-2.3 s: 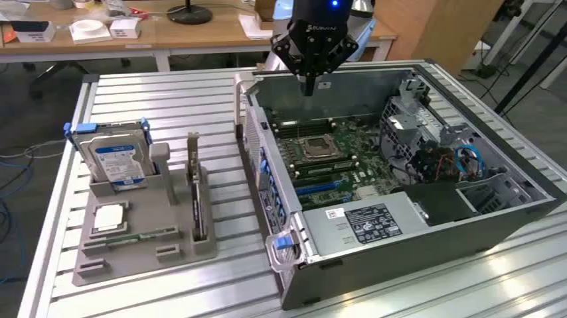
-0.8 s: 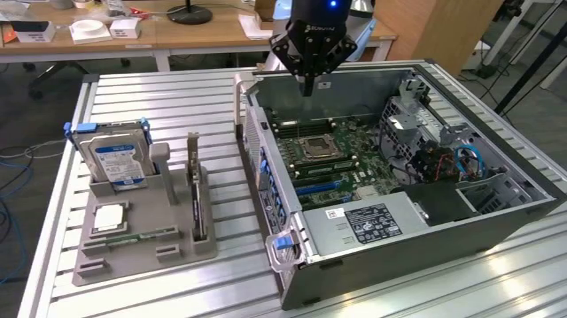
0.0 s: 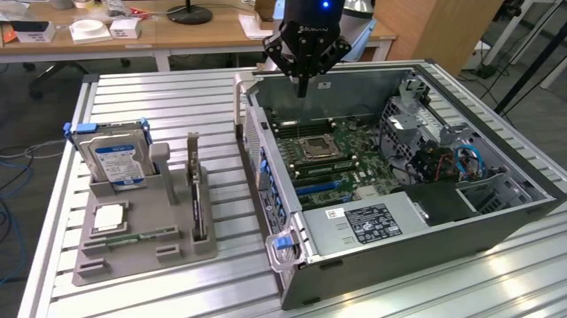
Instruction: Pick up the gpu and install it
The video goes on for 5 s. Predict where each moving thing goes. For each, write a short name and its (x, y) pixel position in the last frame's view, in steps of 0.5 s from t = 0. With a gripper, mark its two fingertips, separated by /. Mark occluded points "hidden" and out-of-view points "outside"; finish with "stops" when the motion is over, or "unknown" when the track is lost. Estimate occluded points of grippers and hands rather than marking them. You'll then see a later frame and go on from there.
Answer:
black Robotiq gripper: (299, 96)/(303, 96) (297, 97)/(301, 97) (295, 97)/(299, 97) (293, 97)/(297, 97) (292, 97)/(295, 97) (291, 97)/(294, 97) (291, 97)/(294, 97) (289, 98)/(292, 98) (285, 98)/(289, 98) (281, 99)/(284, 99) (276, 99)/(279, 99)

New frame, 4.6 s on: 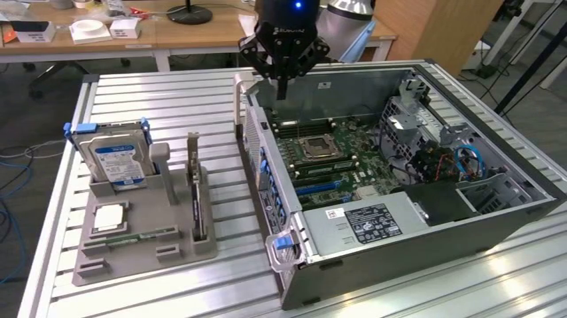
black Robotiq gripper: (279, 99)/(283, 99) (275, 99)/(278, 99) (268, 99)/(272, 99) (262, 100)/(265, 100) (255, 101)/(260, 101) (251, 101)/(256, 101) (249, 102)/(253, 102) (246, 102)/(250, 102) (242, 103)/(245, 103) (237, 103)/(241, 103) (232, 103)/(236, 103)

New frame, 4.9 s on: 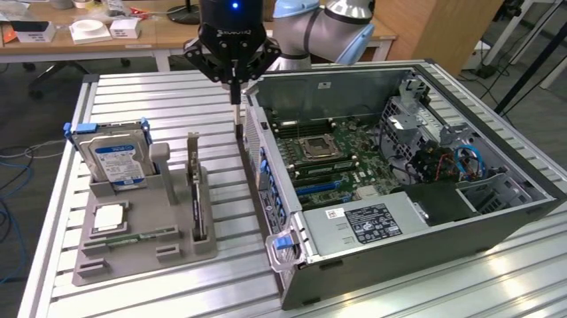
black Robotiq gripper: (233, 103)/(237, 103) (227, 104)/(232, 104) (222, 105)/(226, 105) (217, 105)/(221, 105) (216, 106)/(221, 106) (215, 108)/(220, 108) (214, 110)/(220, 110) (212, 110)/(217, 110) (210, 111)/(215, 111) (207, 112)/(212, 112) (205, 112)/(210, 112)

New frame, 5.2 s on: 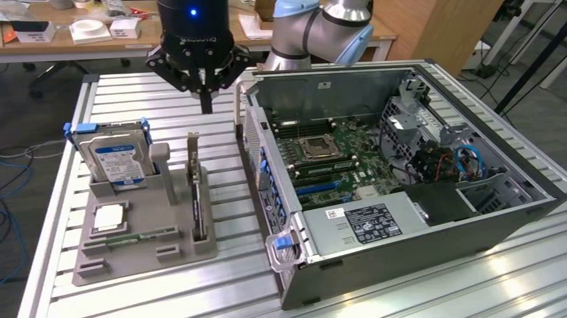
black Robotiq gripper: (205, 112)/(209, 112) (202, 113)/(207, 113) (200, 114)/(205, 114) (198, 114)/(202, 114) (195, 115)/(200, 115) (193, 115)/(198, 115) (190, 116)/(196, 116) (189, 116)/(194, 116) (187, 117)/(192, 117) (185, 118)/(190, 118) (182, 118)/(187, 118)

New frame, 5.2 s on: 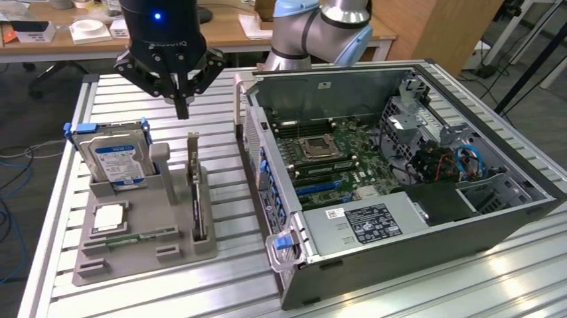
black Robotiq gripper: (181, 118)/(186, 118) (178, 118)/(184, 118) (175, 119)/(181, 119) (172, 119)/(178, 119) (170, 120)/(176, 120) (169, 120)/(175, 120) (169, 121)/(175, 121) stops

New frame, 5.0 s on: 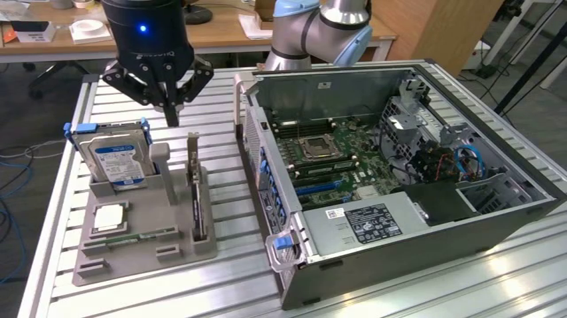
black Robotiq gripper: (170, 125)/(175, 125) (171, 127)/(176, 127) (171, 129)/(176, 129) (171, 131)/(176, 131) (171, 133)/(177, 132) (171, 134)/(177, 134) (172, 136)/(177, 135) (172, 137)/(177, 136) (172, 138)/(177, 137) stops

